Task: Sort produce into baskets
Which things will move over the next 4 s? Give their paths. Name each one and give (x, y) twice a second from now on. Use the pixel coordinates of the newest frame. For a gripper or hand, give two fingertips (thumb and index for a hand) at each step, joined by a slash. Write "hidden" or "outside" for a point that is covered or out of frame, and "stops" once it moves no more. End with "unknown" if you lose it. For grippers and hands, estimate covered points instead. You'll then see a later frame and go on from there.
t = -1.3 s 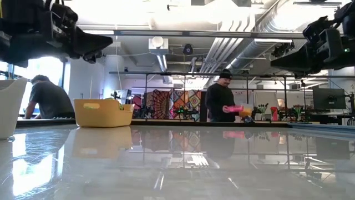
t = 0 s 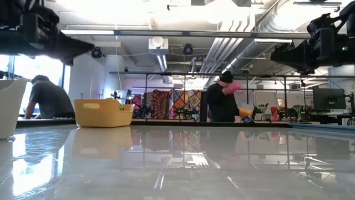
pink plastic container: (232, 88) (234, 112) (227, 117) (222, 116) (216, 116) (207, 116) (200, 116) (198, 114) (204, 108)
clear tub with orange contents: (246, 111) (248, 111) (245, 110) (240, 110) (235, 110) (229, 108) (224, 106) (221, 105) (231, 103)
hand on the left: (228, 87)/(231, 91) (226, 109)/(227, 113) (220, 113)/(221, 118) (215, 113)/(215, 118) (209, 112)/(209, 117) (202, 112)/(200, 117) (195, 111)/(192, 117) (191, 109)/(190, 115) (194, 105)/(196, 112)
hand on the right: outside outside (251, 110)/(248, 116) (247, 111)/(244, 116) (243, 111)/(240, 117) (239, 110)/(235, 116) (234, 109)/(230, 115) (232, 107)/(228, 114) (243, 105)/(239, 112)
robot's left gripper: (94, 45)/(94, 45) (96, 63)/(96, 63) stops

